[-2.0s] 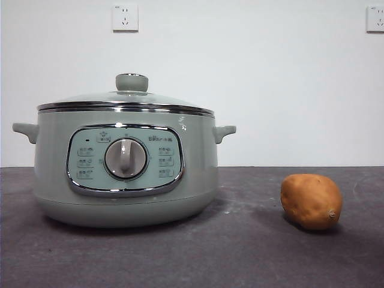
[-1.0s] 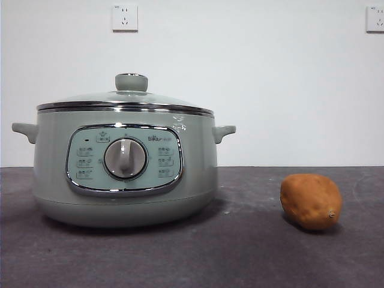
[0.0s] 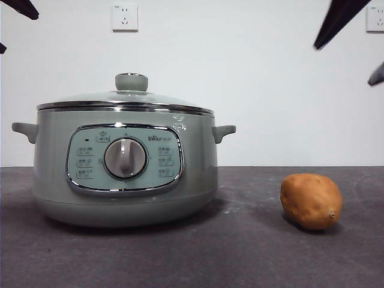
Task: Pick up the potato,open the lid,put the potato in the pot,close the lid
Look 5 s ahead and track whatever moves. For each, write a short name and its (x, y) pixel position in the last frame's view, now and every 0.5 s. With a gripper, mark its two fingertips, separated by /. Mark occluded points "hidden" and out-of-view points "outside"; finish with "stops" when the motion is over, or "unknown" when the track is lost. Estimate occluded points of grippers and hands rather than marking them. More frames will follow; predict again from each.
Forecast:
orange-brown potato: (311, 202) (311, 202) (315, 198) (327, 158) (335, 147) (337, 148) (327, 132) (271, 96) (172, 100) hidden hidden
glass pot lid with knob: (126, 99) (126, 99) (126, 99) (126, 99) (126, 99) (126, 99) (111, 71) (75, 2) hidden hidden hidden
left gripper: (4, 50)/(37, 17) (6, 48)/(38, 14) (8, 48)/(40, 15) (57, 57)/(88, 32) (101, 79)/(135, 67) (117, 90)/(150, 88) (119, 89)/(150, 87) outside outside outside outside
right gripper: (316, 48)/(370, 83) (284, 171)/(350, 175) (293, 204)/(340, 201) (303, 164)/(353, 161) (310, 153)/(363, 150) (311, 155)/(365, 151) (302, 139)/(354, 135) (249, 101)/(295, 99) (152, 106)/(191, 106) (119, 145)/(156, 145) (115, 153)/(164, 155)

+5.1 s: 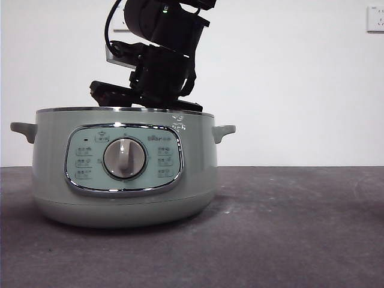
glass pot lid with knob: hidden (52, 1) (102, 69) (125, 97) stops
left gripper: outside outside (103, 51)/(133, 50) (120, 87)/(151, 85) (117, 80)/(149, 76) (107, 33)/(142, 19) outside outside outside outside outside
right gripper: (114, 154)/(166, 155) (155, 7)/(203, 23) outside outside outside outside outside outside (319, 26)/(323, 31) stops

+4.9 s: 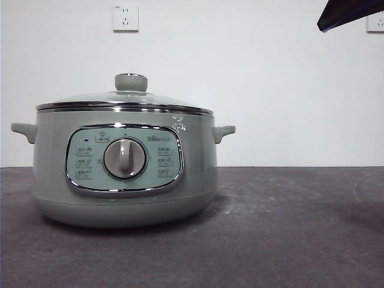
right gripper: (319, 26)/(323, 31) (319, 26)/(324, 31) (332, 25)/(337, 30) outside outside outside outside outside outside outside outside

